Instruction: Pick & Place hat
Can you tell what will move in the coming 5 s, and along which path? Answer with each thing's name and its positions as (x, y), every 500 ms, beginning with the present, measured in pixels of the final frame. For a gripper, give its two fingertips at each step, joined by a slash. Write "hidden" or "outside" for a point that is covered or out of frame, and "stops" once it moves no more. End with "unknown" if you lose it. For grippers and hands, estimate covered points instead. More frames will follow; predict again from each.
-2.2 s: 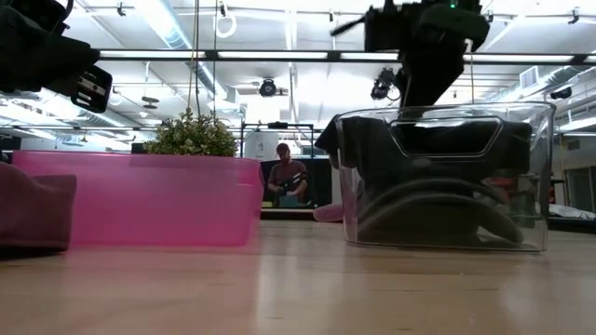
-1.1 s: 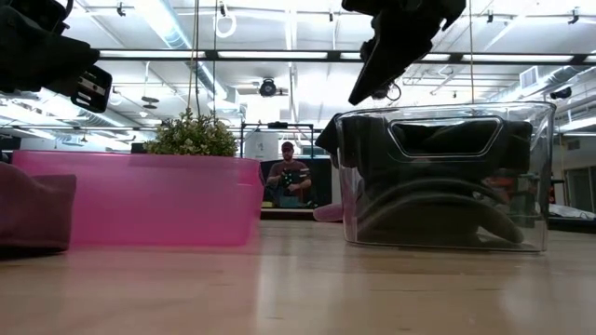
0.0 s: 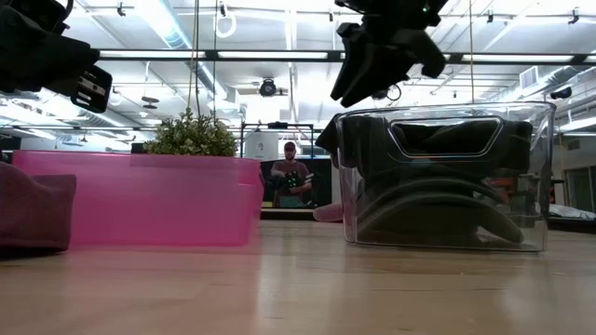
maroon baseball cap: (356, 207) (356, 207) (356, 207) (356, 207) (356, 207) (356, 207) (342, 191) (305, 148) (261, 95) (240, 78) (238, 67)
robot's right gripper: (346, 103)/(336, 96) (321, 104)/(327, 102) (329, 112)/(339, 113) (324, 110)/(335, 114) (340, 167)/(352, 169) (347, 194)/(359, 196) (354, 195)/(354, 195) (312, 135)/(312, 135) (285, 85)/(285, 85) (272, 81)/(272, 81) (278, 73)/(278, 73)

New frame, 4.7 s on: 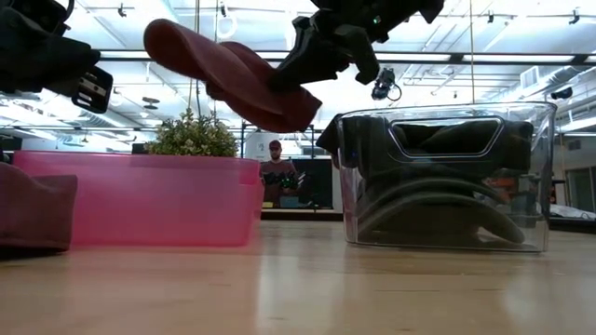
maroon baseball cap: (237, 79) (242, 54) (258, 18) (261, 12) (262, 15) (267, 25) (273, 35) (285, 30) (292, 26) (289, 33) (265, 43)
robot's left gripper: (97, 55)/(90, 51) (97, 55)/(90, 51) (107, 50)/(101, 46) outside outside outside outside outside outside outside outside
robot's right gripper: (273, 81)/(273, 81) (282, 54)/(282, 54) (290, 11)/(290, 11) (291, 5)/(291, 5) (291, 4)/(291, 4) (300, 22)/(300, 22) (304, 24)/(304, 24) (319, 28)/(319, 28) (340, 13)/(340, 13) (340, 14)/(338, 15) (344, 2)/(333, 10)

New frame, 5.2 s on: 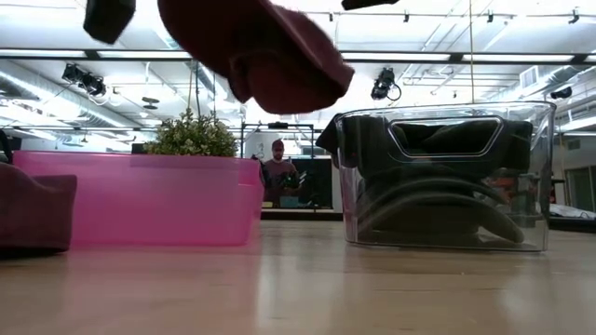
maroon baseball cap: (255, 47) (237, 73) (178, 125) (149, 148) (151, 164) (148, 180) (144, 194) (140, 207) stops
robot's left gripper: outside (198, 18)/(198, 19) (150, 85)/(150, 85) (148, 99)/(147, 100) (156, 124)/(156, 126) (166, 136)/(164, 141) (170, 109)/(164, 112) (123, 101)/(100, 96) outside outside outside

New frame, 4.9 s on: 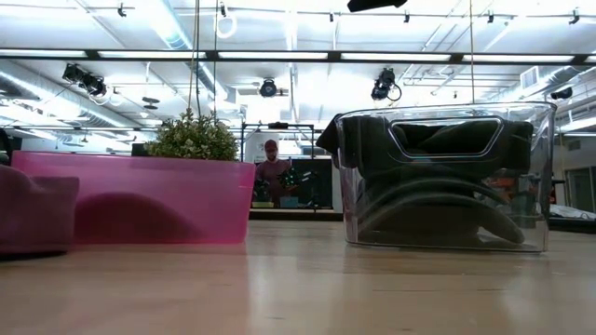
maroon baseball cap: (140, 207) (140, 207) (148, 207) (184, 209) stops
maroon baseball cap: (12, 210) (9, 184) (88, 76) (179, 82) (194, 115) (192, 138) (190, 161) (189, 170) stops
pink plastic bin: (133, 198) (133, 198) (147, 199) (191, 199) stops
robot's left gripper: outside outside (79, 17)/(79, 17) (167, 46)/(167, 46) (188, 81)/(188, 81) (189, 100)/(189, 100) (189, 102)/(190, 105) (188, 102)/(189, 105) (186, 105)/(183, 107) (223, 89)/(221, 94) (224, 90)/(222, 94)
robot's right gripper: outside/(353, 6) outside/(351, 3) outside/(351, 3) outside/(351, 3) outside/(352, 4) outside/(352, 5) outside/(352, 5) outside/(352, 5) outside (349, 10)/(350, 10) (346, 2)/(346, 6)

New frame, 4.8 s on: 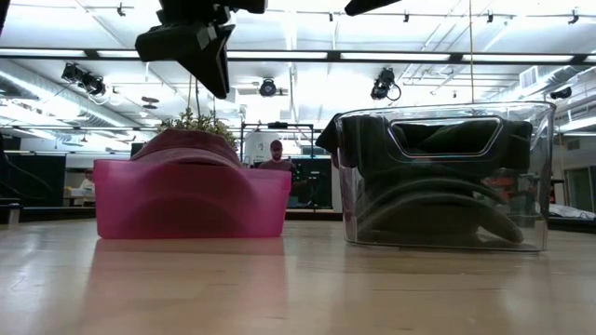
robot's left gripper: (223, 89)/(221, 94) (231, 79)/(230, 82) (246, 57)/(246, 58) (238, 74)/(237, 72) (199, 57)/(197, 54) (190, 51)/(188, 47) (196, 60)/(195, 57) (198, 69)/(196, 67) (175, 43)/(173, 39) (153, 36)/(150, 31) (148, 33)/(146, 29)
robot's right gripper: (350, 11)/(351, 12) outside outside outside outside outside outside outside outside outside outside

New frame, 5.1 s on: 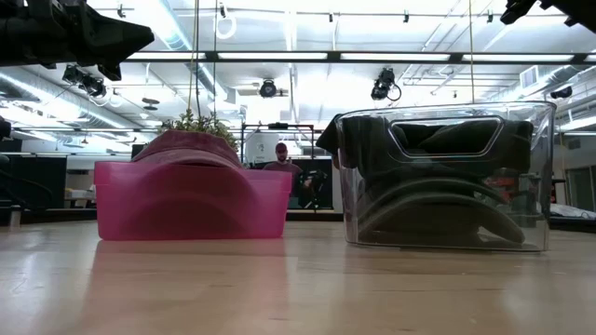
robot's left gripper: (148, 32)/(146, 28) (148, 31)/(145, 27) (147, 31)/(144, 26) (152, 44)/(149, 40) (152, 48)/(149, 44) (154, 66)/(151, 63) (156, 85)/(153, 83) stops
robot's right gripper: outside outside outside outside outside/(473, 3) (470, 47)/(452, 60) (459, 107)/(446, 113) (457, 118)/(446, 121) stops

